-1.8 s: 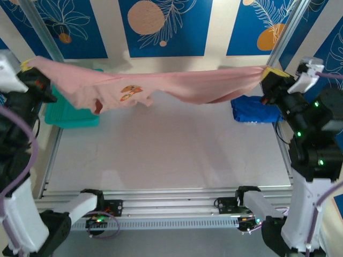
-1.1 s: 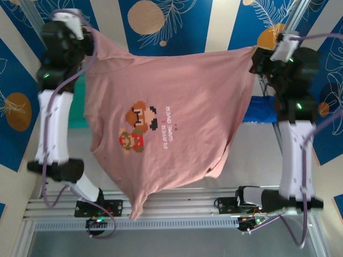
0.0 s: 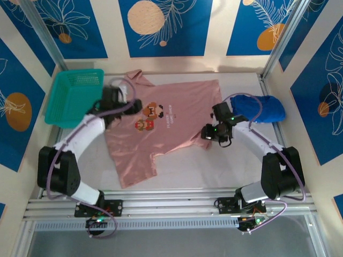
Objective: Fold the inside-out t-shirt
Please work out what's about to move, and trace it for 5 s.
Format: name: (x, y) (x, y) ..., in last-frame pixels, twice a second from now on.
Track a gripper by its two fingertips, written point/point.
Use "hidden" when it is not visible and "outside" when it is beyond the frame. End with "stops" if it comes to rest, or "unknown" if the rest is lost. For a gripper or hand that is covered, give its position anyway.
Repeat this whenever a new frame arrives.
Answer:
robot's left gripper: (128, 105)/(140, 103) (182, 137)/(188, 143) (189, 140)/(189, 140) (190, 141)/(190, 141) (188, 143)/(188, 143) (191, 137)/(191, 137) (185, 137)/(185, 137) stops
robot's right gripper: (209, 133)/(217, 135) (212, 139)/(214, 139) (222, 124)/(229, 125) (206, 140)/(215, 142) (210, 141)/(213, 142) (225, 129)/(226, 129) (227, 126)/(229, 127) (228, 121)/(234, 122) (217, 136)/(224, 139) (214, 131)/(221, 134) (217, 133)/(219, 134)

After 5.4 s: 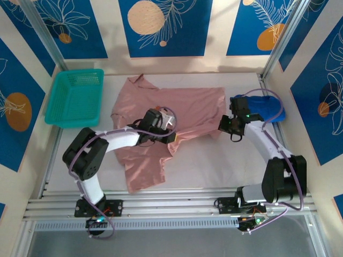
pink t-shirt: (162, 123) (160, 124) (160, 124) (159, 125) (159, 127) stops
robot's left gripper: (176, 136)/(176, 136) (169, 136)/(169, 136) (168, 137)/(168, 137) (168, 136)/(168, 136) (155, 145)/(155, 145) stops
robot's right gripper: (229, 125)/(230, 126) (226, 122)/(230, 123) (208, 131)/(215, 133) (207, 128)/(208, 128) (211, 138)/(213, 139) (200, 144)/(206, 145) (197, 146)/(201, 148) (194, 143)/(196, 143) (197, 149)/(203, 150) (193, 143)/(200, 144) (204, 140)/(204, 140)

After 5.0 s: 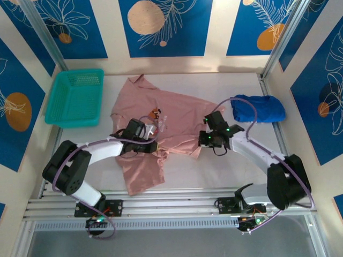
pink t-shirt: (158, 128) (159, 128) (158, 127) (158, 125) (158, 125) (158, 125) (158, 125) (157, 125) (159, 122) (156, 112) (147, 112)
robot's left gripper: (158, 146)/(158, 146) (169, 146)/(169, 146) (180, 141)/(180, 141) (162, 138)/(172, 141) (127, 176)/(139, 175) (129, 184)/(138, 184) (127, 184)/(137, 184) (128, 186)/(132, 186) (130, 165)/(130, 165) (111, 110)/(111, 110) (41, 51)/(41, 51)
robot's right gripper: (205, 139)/(206, 139) (213, 132)/(213, 132) (213, 119)/(213, 119) (214, 116)/(214, 116) (214, 116)/(214, 116) (214, 116)/(214, 116) (214, 116)/(214, 116) (214, 116)/(215, 116) (218, 115)/(219, 115) (226, 98)/(226, 98) (265, 66)/(266, 66)

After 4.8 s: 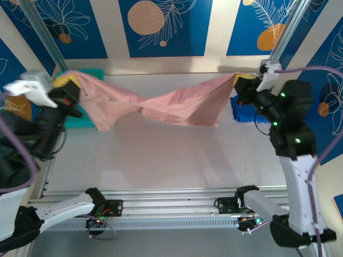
pink t-shirt: (150, 104) (146, 114) (152, 93) (143, 92) (155, 121) (157, 122) (156, 115) (156, 115) (161, 121) (163, 124) (163, 124)
robot's left gripper: (71, 74)/(71, 74) (60, 37)/(60, 37) (76, 32)/(76, 32) (36, 52)/(36, 52) (48, 24)/(48, 24) (122, 57)/(129, 57) (121, 74)/(134, 71) (121, 132)/(133, 128) (133, 156)/(146, 154) (129, 155)/(143, 153) (129, 151)/(143, 151)
robot's right gripper: (244, 72)/(245, 72) (257, 59)/(258, 59) (247, 48)/(247, 48) (269, 58)/(269, 58) (275, 50)/(275, 50) (220, 56)/(224, 56) (202, 94)/(210, 95) (207, 125)/(213, 127) (224, 137)/(229, 140) (229, 138)/(236, 142) (238, 147)/(246, 152)

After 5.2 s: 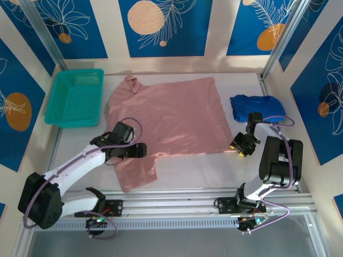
pink t-shirt: (163, 124) (163, 124) (163, 124) (163, 124) (163, 124) (163, 124) (163, 124) (164, 121) (165, 116) (166, 111) (165, 110)
robot's left gripper: (129, 150)/(144, 149) (124, 156)/(138, 157) (124, 156)/(138, 156) (124, 156)/(138, 156) (121, 162)/(135, 162) (117, 186)/(130, 185) (122, 187)/(129, 186) (127, 178)/(127, 178) (122, 133)/(122, 133) (119, 120)/(119, 120) (117, 118)/(117, 118)
robot's right gripper: (238, 149)/(244, 153) (239, 146)/(241, 148) (237, 145)/(242, 149) (236, 147)/(241, 150) (239, 146)/(239, 146) (237, 141)/(238, 141) (238, 142)/(238, 142) (239, 143)/(239, 143) (238, 125)/(238, 125) (231, 114)/(231, 114) (228, 108)/(228, 108)

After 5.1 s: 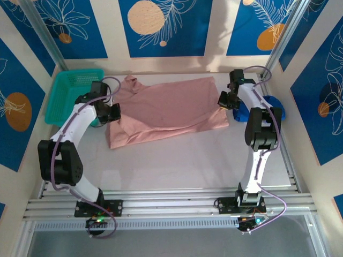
robot's left gripper: (117, 116)/(117, 116) (118, 110)/(118, 110) (117, 109)/(117, 109) (115, 109)/(115, 109) (115, 109)/(115, 109) (115, 109)/(115, 109) (116, 109)/(116, 109) (119, 108)/(119, 108) (116, 106)/(119, 105) (110, 117)/(118, 113) (106, 131)/(115, 127)
robot's right gripper: (228, 106)/(228, 106) (227, 104)/(227, 104) (226, 102)/(226, 102) (227, 102)/(227, 102) (227, 101)/(227, 101) (226, 101)/(227, 101) (224, 99)/(227, 100) (220, 99)/(225, 101) (198, 107)/(203, 108) (195, 113)/(199, 114) (200, 118)/(204, 119)

